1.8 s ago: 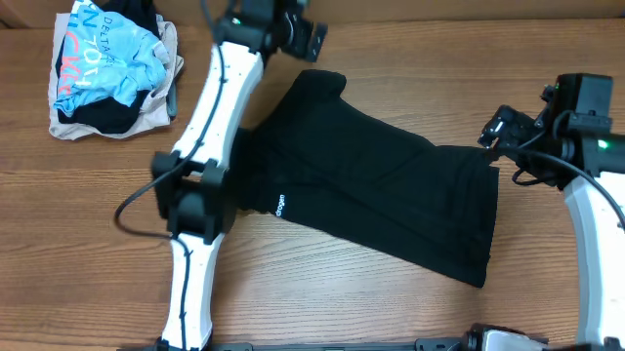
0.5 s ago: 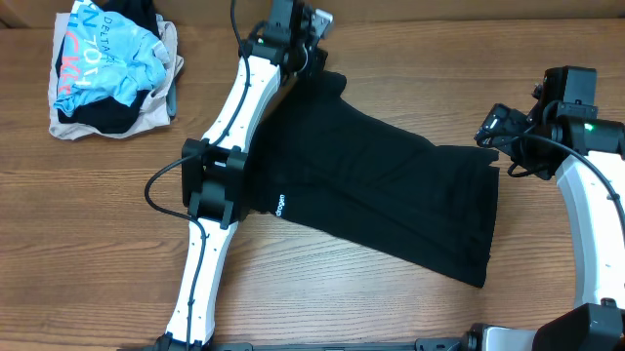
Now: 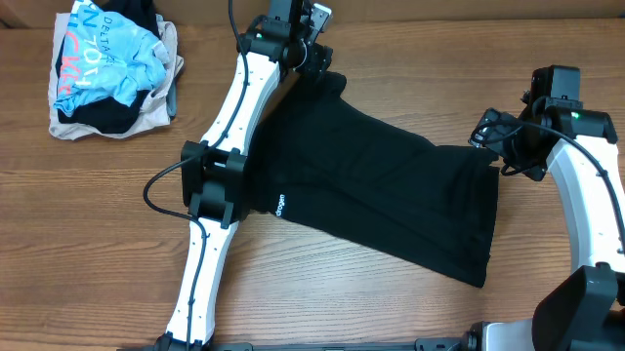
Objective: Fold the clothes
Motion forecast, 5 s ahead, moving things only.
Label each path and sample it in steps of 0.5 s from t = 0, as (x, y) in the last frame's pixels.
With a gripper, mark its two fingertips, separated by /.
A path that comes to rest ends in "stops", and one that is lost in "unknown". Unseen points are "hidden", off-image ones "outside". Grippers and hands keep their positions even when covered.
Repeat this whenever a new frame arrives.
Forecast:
black shirt: (369, 179) (369, 179) (369, 179) (369, 179) (367, 179) (365, 179) (357, 192) (353, 200) (353, 200) (355, 200) (370, 200)
robot's left gripper: (305, 50)/(330, 62) (312, 74)/(317, 76) (311, 76)/(311, 76) (300, 69)/(300, 69) (293, 73)/(293, 73) (273, 66)/(273, 66) (258, 113)/(258, 113) (241, 181)/(252, 183) (223, 134)/(267, 144) (204, 94)/(253, 99) (205, 91)/(253, 95)
robot's right gripper: (475, 139)/(517, 162) (475, 139)/(517, 163) (484, 121)/(516, 139) (471, 144)/(498, 157) (484, 153)/(485, 154) (500, 158)/(501, 158) (490, 197)/(490, 197) (467, 216)/(493, 232) (460, 208)/(501, 235) (464, 227)/(492, 250) (483, 231)/(485, 232)

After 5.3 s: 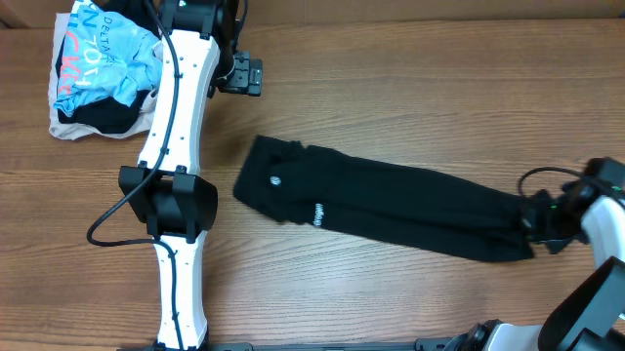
black shirt: (378, 200) (365, 198) (353, 196) (343, 194) (343, 194) (343, 194) (343, 194) (344, 195) (345, 194) (342, 192) (337, 189)
robot's left gripper: (201, 88)/(249, 91) (197, 88)/(246, 91) (197, 88)/(246, 90) (200, 88)/(248, 90) (224, 114)/(268, 118) (236, 135)/(278, 139) (238, 163)/(278, 171) (256, 165)/(290, 175) (272, 183)/(272, 183) (258, 144)/(258, 144) (252, 142)/(252, 142)
robot's right gripper: (521, 224)/(523, 226) (480, 203)/(482, 204) (401, 184)/(404, 185) (354, 176)/(371, 181) (402, 169)/(424, 179) (415, 174)/(444, 185) (418, 175)/(449, 186) (419, 176)/(450, 187) (424, 178)/(443, 185) (422, 200)/(422, 200) (416, 207)/(416, 207)

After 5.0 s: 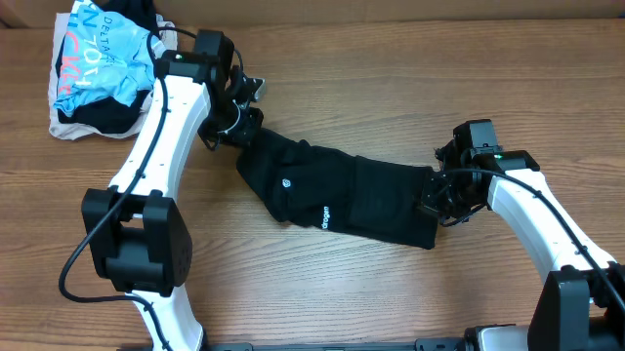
black shirt: (337, 189) (323, 176) (340, 185) (357, 193) (369, 196) (367, 197) (363, 196) (363, 196) (363, 196) (373, 196) (385, 197)
robot's left gripper: (252, 142)/(252, 142) (248, 127)/(248, 127) (284, 130)/(284, 130) (362, 139)/(362, 139) (408, 171)/(409, 171) (418, 177)/(444, 198) (348, 69)/(395, 87) (293, 67)/(342, 80) (290, 71)/(338, 84) stops
robot's right gripper: (416, 207)/(416, 207) (415, 204)/(415, 204) (407, 214)/(407, 214) (407, 216)/(407, 216) (466, 170)/(466, 170) (521, 163)/(521, 163) (490, 175)/(504, 184) (402, 197)/(422, 200) (400, 194)/(418, 197) (422, 197)/(422, 197) (446, 209)/(448, 210)

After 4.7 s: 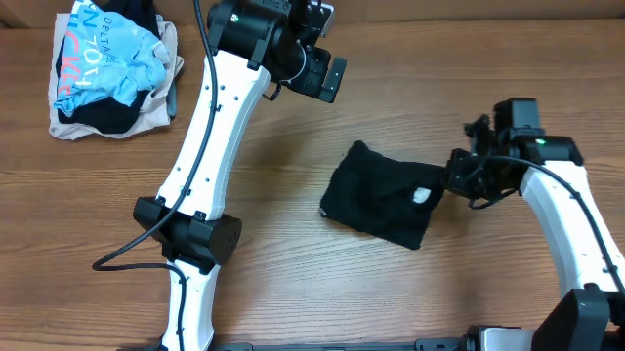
black shirt: (382, 196) (387, 197) (388, 198) (388, 198) (364, 183) (336, 164) (325, 156) (325, 155) (323, 153) (275, 91) (166, 33)
robot's left gripper: (289, 72)/(337, 87) (295, 75)/(343, 92) (350, 130)/(393, 160) (364, 186)/(395, 219) (337, 168)/(360, 205) (314, 127)/(343, 162) (344, 164)/(374, 197) (348, 166)/(369, 190) (352, 175)/(353, 175) (319, 72)/(320, 72) outside
robot's right gripper: (443, 185)/(443, 185) (436, 212)/(461, 224) (477, 144)/(508, 166) (500, 139)/(531, 165) (500, 140)/(531, 165) (501, 138)/(531, 164) (502, 139)/(533, 165) (502, 139)/(533, 165) (503, 141)/(535, 167) stops

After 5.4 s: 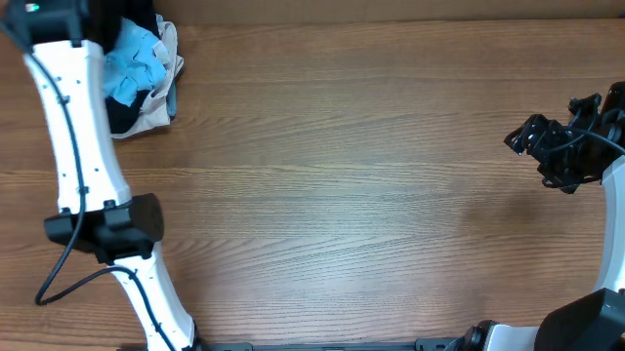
black shirt: (68, 29) hidden (47, 51) (83, 53) (106, 55) stops
robot's left gripper: outside outside (33, 9)/(34, 9) (129, 18)/(170, 29) (196, 29)/(246, 43) stops
robot's right gripper: (505, 143)/(539, 169) (506, 142)/(539, 168) (506, 142)/(539, 168) (506, 142)/(539, 168) (506, 142)/(546, 170) (500, 162)/(548, 183) (500, 139)/(552, 153) (449, 174)/(502, 167) (427, 208)/(474, 198) (434, 204)/(483, 195) (442, 201)/(492, 197)

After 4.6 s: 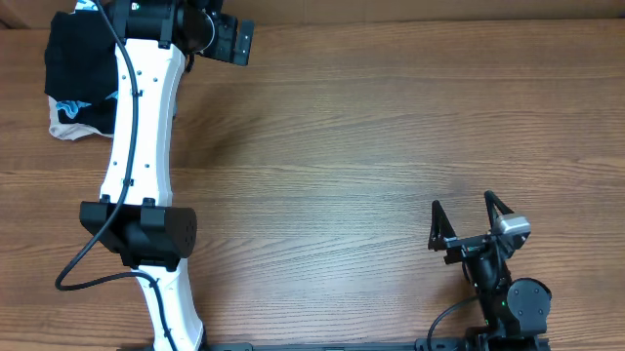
robot's left gripper: (197, 34)/(248, 45) (197, 34)/(248, 45) (197, 34)/(248, 45) (197, 34)/(248, 45) (197, 34)/(248, 45) (227, 18)/(285, 41) (185, 79)/(252, 107) (198, 86)/(260, 110) (166, 162)/(226, 172) (151, 187)/(210, 190) (163, 199)/(218, 201)

